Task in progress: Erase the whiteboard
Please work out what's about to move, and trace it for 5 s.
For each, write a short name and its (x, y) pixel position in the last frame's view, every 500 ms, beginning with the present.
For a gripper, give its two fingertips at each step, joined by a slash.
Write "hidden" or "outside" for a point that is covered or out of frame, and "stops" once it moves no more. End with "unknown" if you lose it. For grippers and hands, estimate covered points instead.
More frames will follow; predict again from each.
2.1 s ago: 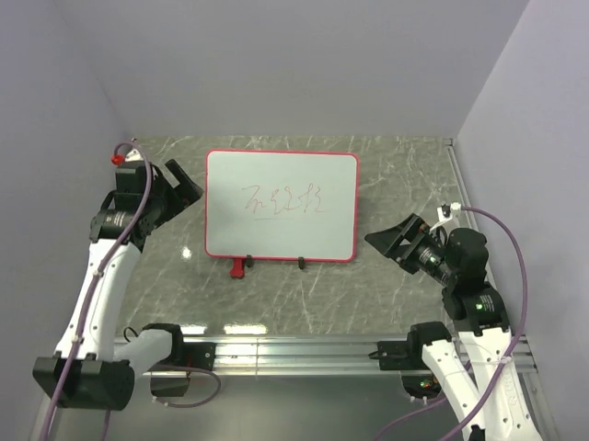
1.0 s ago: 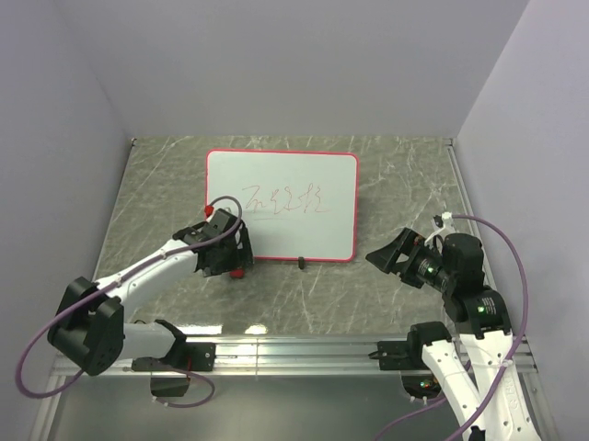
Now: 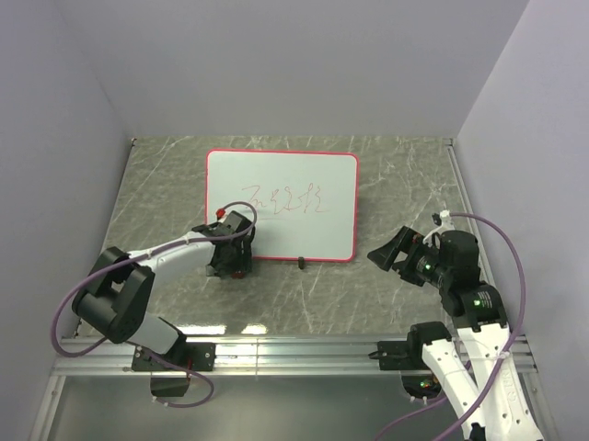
red eraser: (237, 267) (238, 267) hidden (248, 318) (249, 318) (257, 307) (297, 247) (312, 212) (312, 210) (310, 208) (317, 209)
robot's left gripper: (221, 274)/(245, 272) (235, 273)/(245, 272) (243, 295)/(251, 294) (235, 322)/(265, 323) (240, 316)/(261, 317) (251, 314)/(252, 314) (303, 238)/(304, 238) (315, 210)/(315, 210) (313, 209)/(314, 209) (314, 204)/(315, 204) (327, 208)/(328, 209)
robot's right gripper: (370, 254)/(392, 265) (370, 255)/(393, 265) (371, 257)/(394, 266) (368, 260)/(392, 268) (366, 262)/(390, 269) (366, 262)/(390, 269) (361, 222)/(385, 227) (357, 175)/(376, 184) (348, 158)/(363, 166) (345, 167)/(353, 171) (349, 180)/(353, 182)

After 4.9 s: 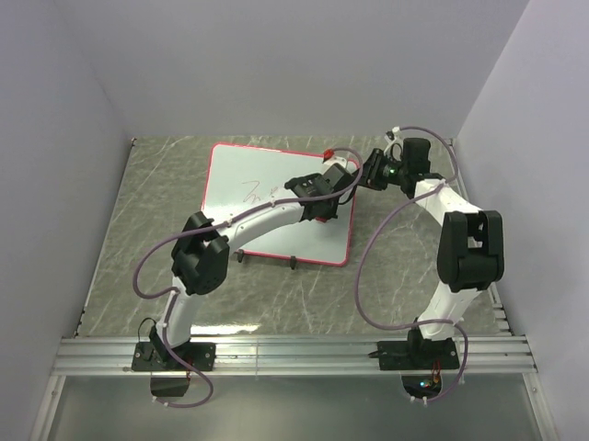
red eraser: (323, 211) (292, 197) (288, 198) (303, 224) (282, 217) (257, 210) (231, 202) (258, 179) (230, 170) (251, 160) (255, 162)
robot's left gripper: (324, 210)/(325, 210) (305, 198)/(305, 198) (293, 196)/(294, 196) (314, 227)/(315, 227) (258, 203)/(258, 203) (293, 226)/(293, 226) (228, 201)/(229, 201) (259, 175)/(260, 175) (234, 168)/(235, 168) (248, 169)/(248, 169) (260, 161)/(261, 160)
robot's right gripper: (348, 179)/(352, 181) (350, 184)/(353, 185) (351, 186)/(355, 187) (351, 184)/(354, 185) (352, 185)/(354, 186) (352, 186)/(354, 186) (353, 187)/(355, 188) stops

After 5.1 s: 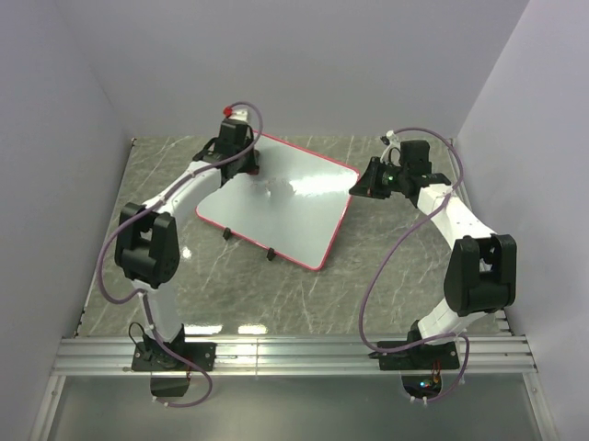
red eraser: (253, 164) (245, 171) (267, 201) (243, 198) (292, 192) (278, 183) (290, 180) (295, 187) (285, 189) (292, 193) (246, 188)
robot's left gripper: (253, 163)/(253, 163) (246, 172)/(247, 172) (272, 202)/(272, 202) (241, 198)/(242, 198) (294, 194)/(295, 194) (248, 180)/(249, 180) (287, 180)/(288, 180) (289, 187)/(290, 187) (309, 199)/(310, 199) (290, 193)/(291, 193) (247, 182)/(248, 182)
robot's right gripper: (351, 192)/(352, 192) (351, 192)/(352, 192) (350, 189)/(352, 190) (347, 190)/(348, 190) (345, 196)/(346, 196) (341, 202)/(343, 202) (341, 205)/(342, 205) (341, 207)/(342, 207) (341, 208)/(343, 208) (340, 207)/(341, 208) (324, 204)/(346, 203)

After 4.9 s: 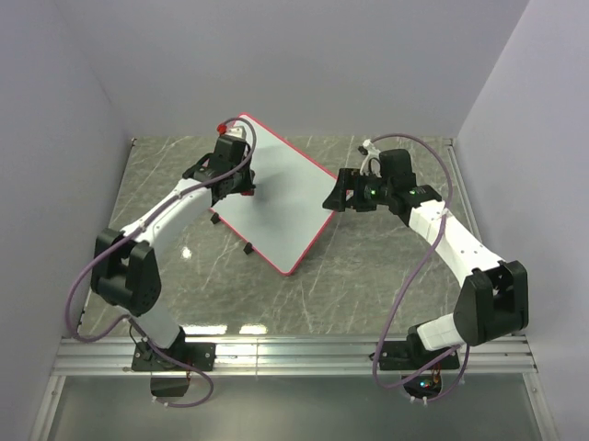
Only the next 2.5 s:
red eraser: (248, 184) (226, 223) (231, 265) (237, 265) stops
robot's left gripper: (248, 183)/(248, 183) (225, 224)/(226, 224) (219, 269)/(236, 263) (220, 240)/(239, 234) (216, 165)/(237, 158) (216, 163)/(243, 154)
robot's right gripper: (324, 205)/(345, 204) (334, 187)/(360, 185) (350, 207)/(378, 206) (357, 210)/(384, 208) (363, 225)/(387, 225) (369, 243)/(393, 241)

